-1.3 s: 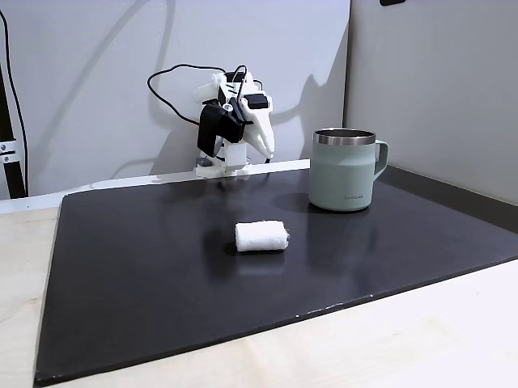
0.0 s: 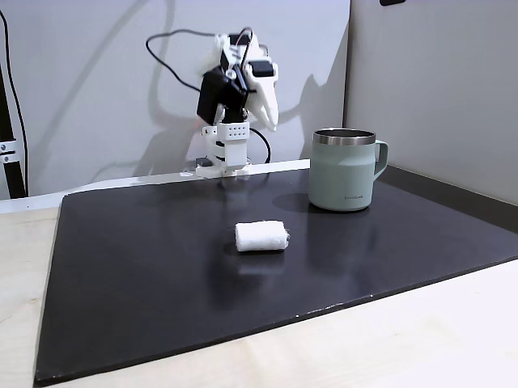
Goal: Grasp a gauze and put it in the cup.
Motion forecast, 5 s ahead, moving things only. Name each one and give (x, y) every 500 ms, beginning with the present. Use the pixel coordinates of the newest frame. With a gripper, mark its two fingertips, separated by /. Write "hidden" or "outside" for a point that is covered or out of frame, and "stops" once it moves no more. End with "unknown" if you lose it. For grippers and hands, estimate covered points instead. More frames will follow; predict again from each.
white gauze roll: (261, 236) (261, 236) (261, 236) (261, 236) (261, 236) (262, 236) (262, 234) (266, 201) (257, 113) (297, 80) (328, 99)
white robot gripper: (274, 129)/(271, 129) (262, 131)/(257, 133) (258, 163)/(250, 164) (257, 206)/(246, 200) (257, 221)/(246, 220) (259, 230)/(248, 231) (257, 239)/(250, 235) (260, 212)/(255, 206) (250, 122)/(246, 120) (295, 90)/(286, 90) (335, 108)/(321, 109)

